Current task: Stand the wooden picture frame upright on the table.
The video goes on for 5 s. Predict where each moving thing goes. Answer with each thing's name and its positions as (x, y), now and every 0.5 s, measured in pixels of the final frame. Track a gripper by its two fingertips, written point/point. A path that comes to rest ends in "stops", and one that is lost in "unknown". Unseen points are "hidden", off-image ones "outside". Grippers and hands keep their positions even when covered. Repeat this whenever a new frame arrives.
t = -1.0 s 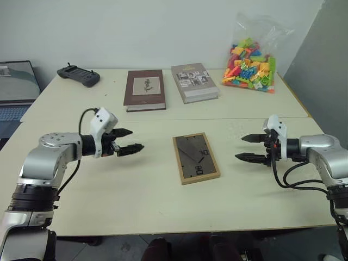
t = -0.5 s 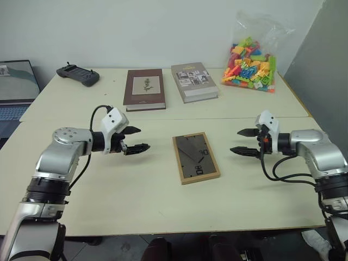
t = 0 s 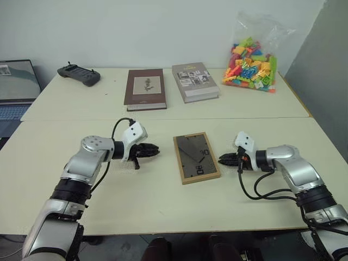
wooden picture frame: (196, 158) (190, 159) (188, 159) (184, 159) (179, 158) (178, 155) (178, 141) (178, 131) (177, 128) (176, 130) (177, 134)
left gripper: (159, 148)/(160, 152) (171, 148)/(171, 151) (155, 160)/(155, 159) (160, 171)/(165, 165) (170, 172)/(175, 166) (174, 168)/(177, 165) (176, 159)/(179, 156) (176, 151)/(179, 148) (174, 147)/(178, 144) (171, 146)/(175, 143) (170, 147)/(173, 144)
right gripper: (219, 158)/(218, 162) (209, 166)/(209, 168) (209, 155)/(210, 156) (205, 154)/(206, 156) (197, 156)/(197, 158) (199, 154)/(199, 156) (208, 136)/(205, 142) (187, 115)/(179, 129) (184, 109)/(174, 128) (201, 108)/(194, 130) (206, 105)/(202, 127)

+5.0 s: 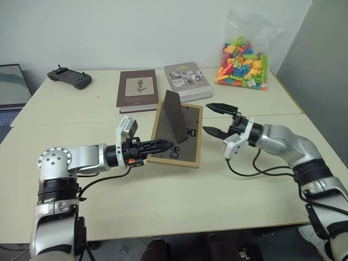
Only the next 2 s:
wooden picture frame: (177, 134) (181, 134) (185, 135) (192, 127) (194, 122)
left gripper: (170, 147)/(173, 144) (169, 143)/(173, 139) (169, 139)/(173, 134) (158, 133)/(168, 135) (157, 136)/(174, 149)
right gripper: (206, 105)/(202, 127) (200, 112)/(199, 129) (194, 119)/(196, 131) (199, 123)/(197, 134) (196, 132)/(190, 140)

